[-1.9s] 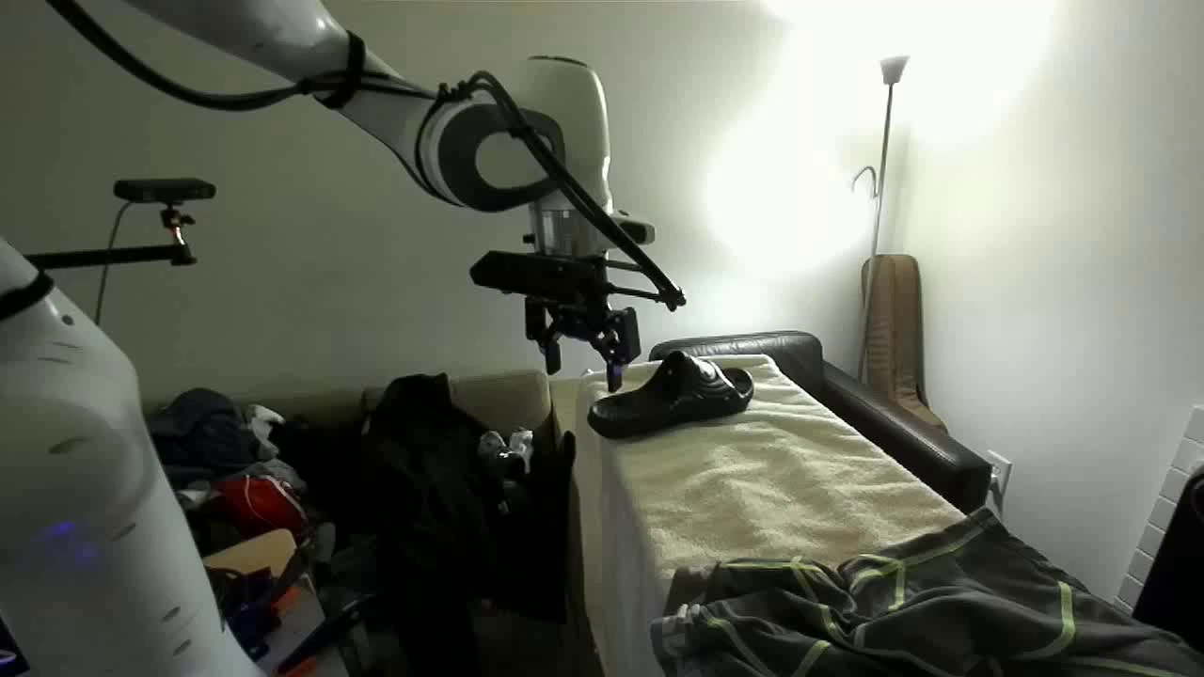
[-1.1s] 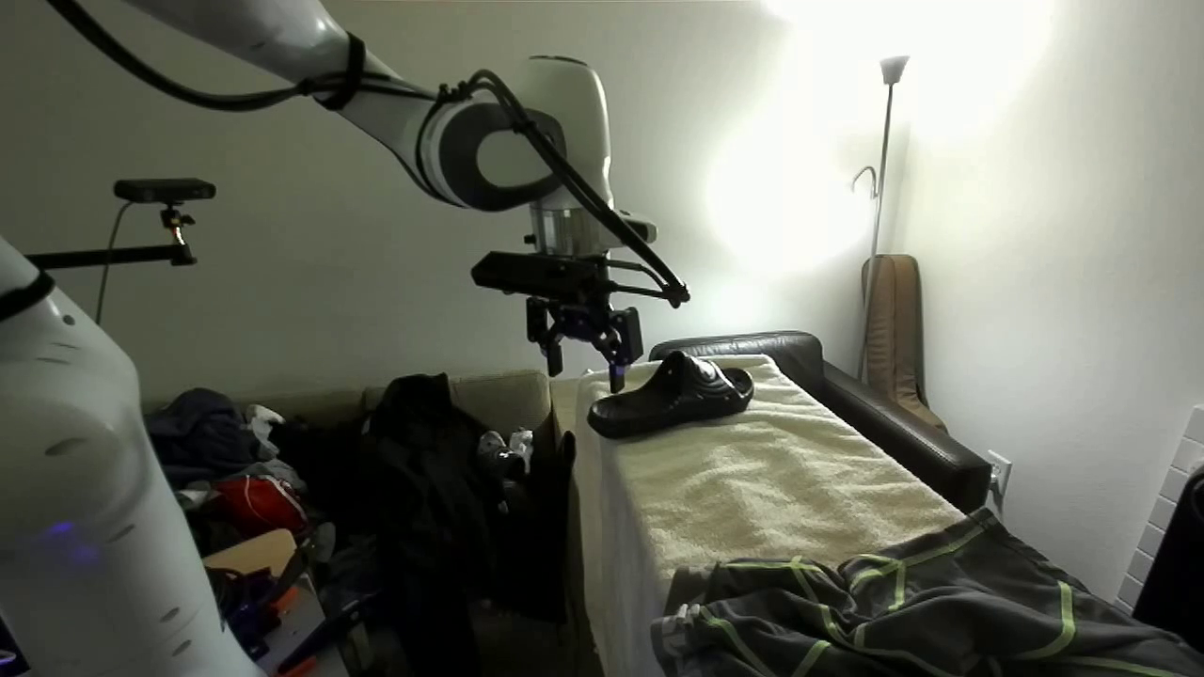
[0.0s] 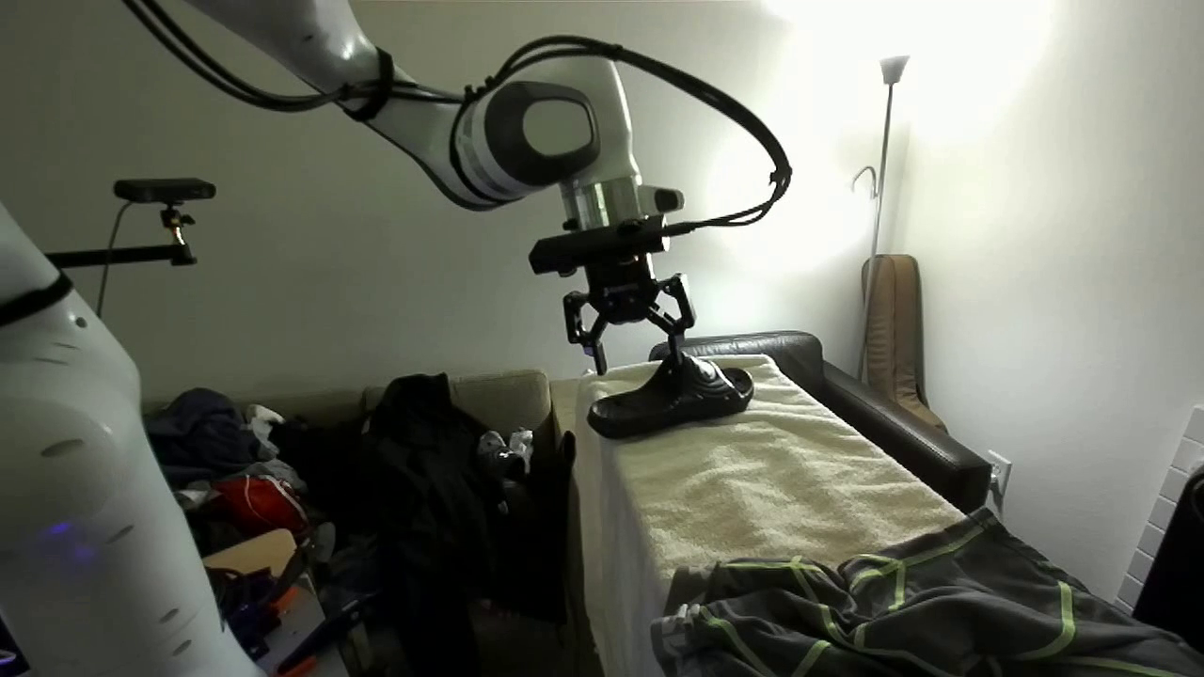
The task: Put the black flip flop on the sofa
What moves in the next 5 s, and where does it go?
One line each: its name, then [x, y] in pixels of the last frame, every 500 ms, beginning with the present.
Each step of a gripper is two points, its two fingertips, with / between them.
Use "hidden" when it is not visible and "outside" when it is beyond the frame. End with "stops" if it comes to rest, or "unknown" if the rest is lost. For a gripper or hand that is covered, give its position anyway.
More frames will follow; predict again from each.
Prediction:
gripper: [673, 365]/[605, 373] [720, 353]/[652, 376] [784, 341]/[717, 368] [774, 299]/[714, 323] [743, 274]/[690, 297] [710, 295]/[659, 312] [704, 328]/[650, 342] [696, 344]/[641, 360] [702, 346]/[649, 370] [710, 337]/[659, 364] [710, 338]/[660, 366]

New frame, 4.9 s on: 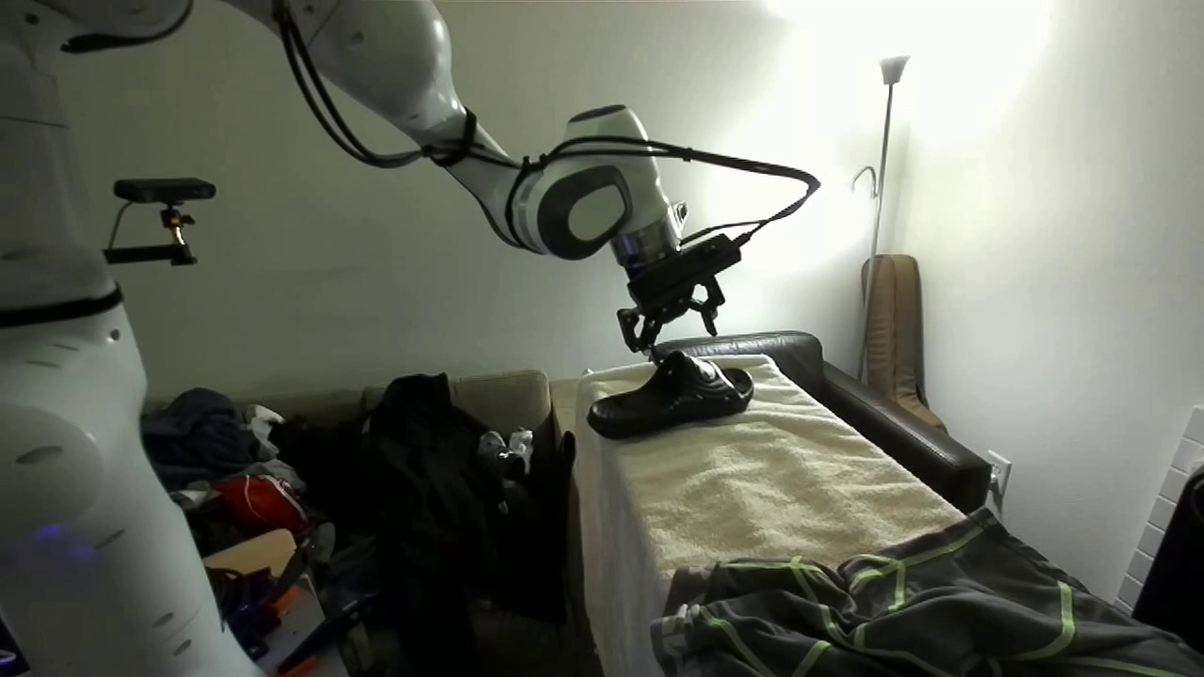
black flip flop: [674, 397] [675, 398] [681, 401] [687, 404] [711, 424] [733, 422] [731, 372] [724, 310] [709, 262] [699, 235] [697, 228]
gripper: [709, 335]/[659, 363] [716, 361]/[670, 391] [737, 371]/[698, 408] [734, 389]/[711, 408] [748, 406]/[742, 409] [773, 412]/[767, 415] [797, 365]/[791, 368] [765, 295]/[760, 297] [739, 249]/[734, 251] [724, 228]/[720, 231] [731, 229]/[727, 231]

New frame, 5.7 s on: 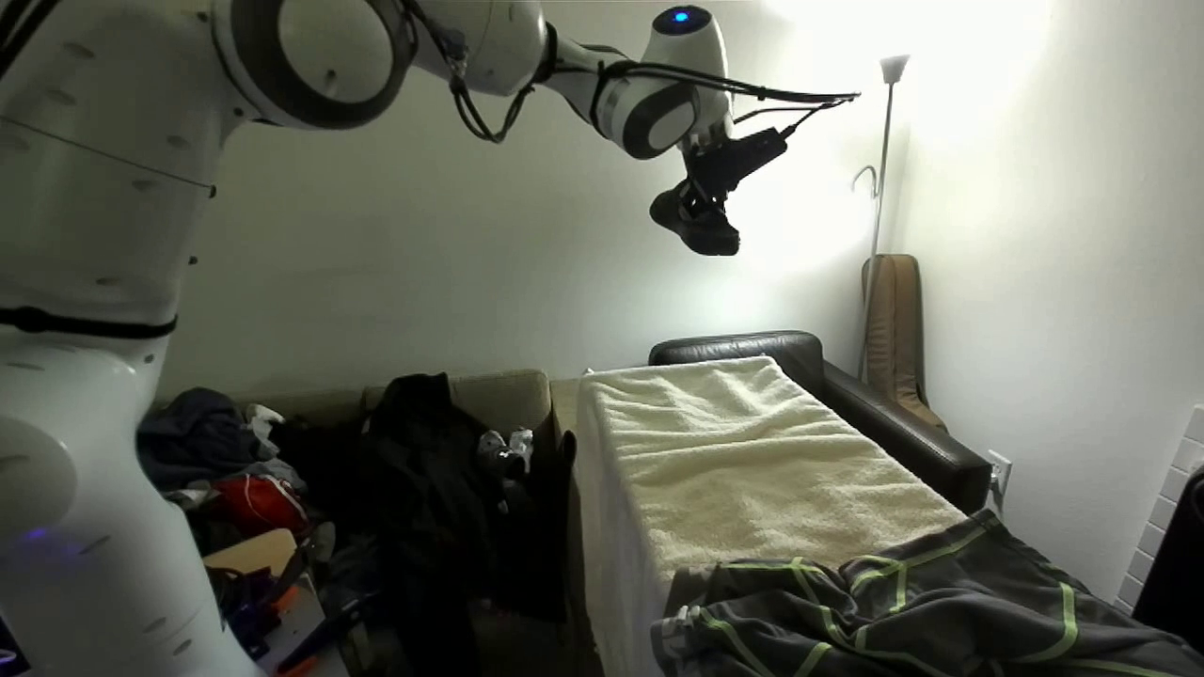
black flip flop: [694, 218] [672, 189] [624, 160] [598, 146] [595, 150] [592, 154] [590, 157] [587, 159] [584, 164] [577, 165] [567, 164]
gripper: [719, 213]/[716, 215] [691, 181]/[688, 183] [634, 144]/[631, 147] [604, 133]/[602, 135] [599, 136]/[596, 139] [600, 142]/[598, 144] [598, 143]/[596, 145] [592, 147]/[590, 150] [585, 151]/[583, 154] [572, 156]/[571, 159] [553, 151]/[553, 154]

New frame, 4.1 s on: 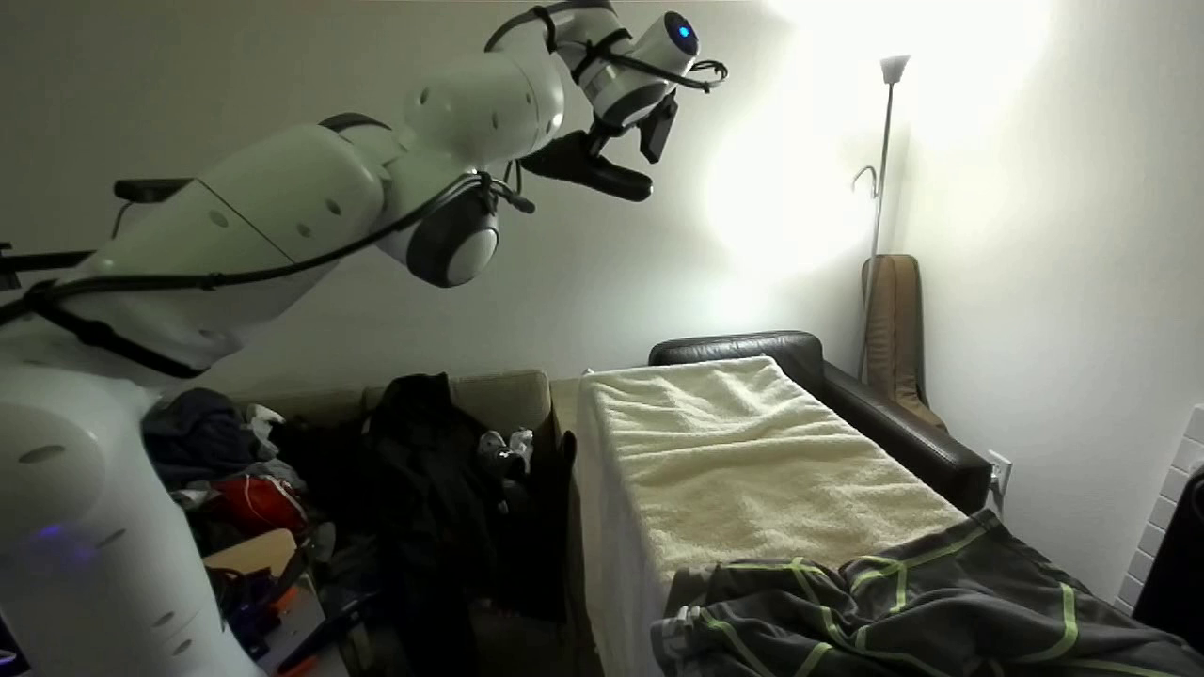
black flip flop: [583, 165] [574, 165] [565, 164] [557, 164] [553, 165] [537, 169] [518, 173] stops
gripper: [583, 153]/[582, 156] [564, 156]/[563, 159] [551, 151]/[550, 154] [546, 148]/[545, 151] [540, 151]/[539, 153] [521, 156]/[521, 159] [499, 160]/[499, 163] stops

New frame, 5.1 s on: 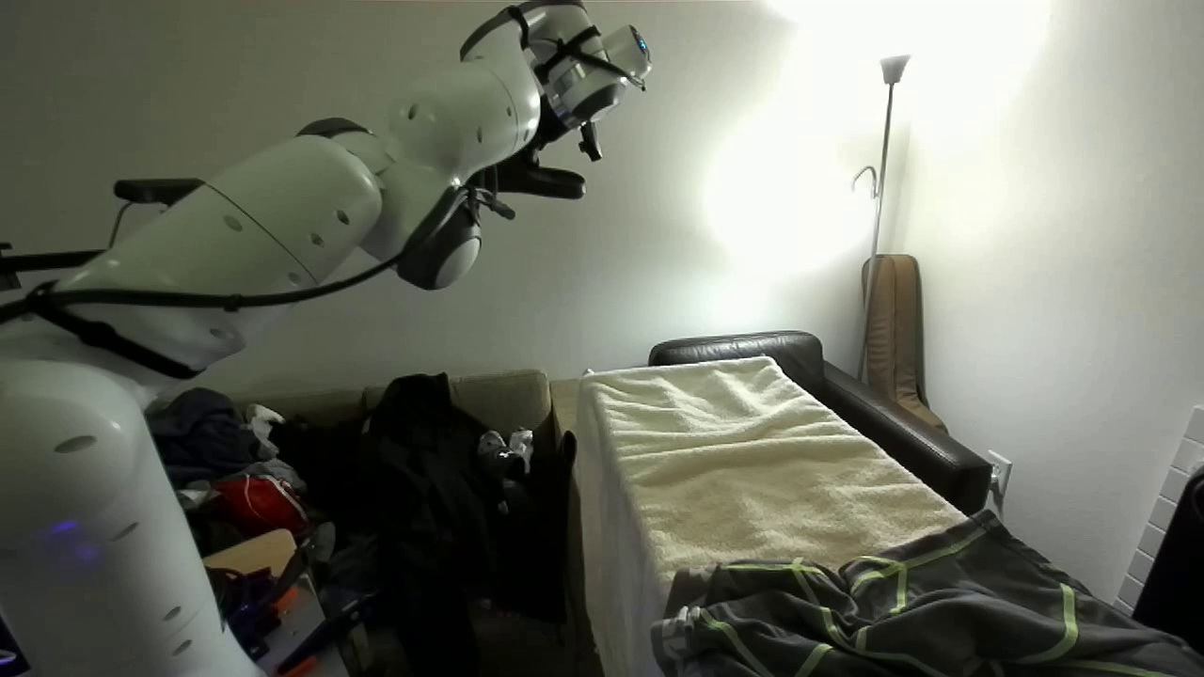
black flip flop: [517, 171] [491, 184] [467, 197] [452, 210] [438, 216] [434, 207] [443, 207] [455, 216] [452, 219] [449, 315] [448, 468]
gripper: [498, 159]/[499, 162] [486, 168]/[487, 171] [443, 184]/[443, 187] [418, 196]/[419, 199] [417, 218]/[418, 220] [395, 198]/[397, 201] [420, 207]/[422, 210] [424, 214]/[427, 216] [424, 214]/[427, 216] [425, 216]/[439, 227] [394, 220]/[423, 242]

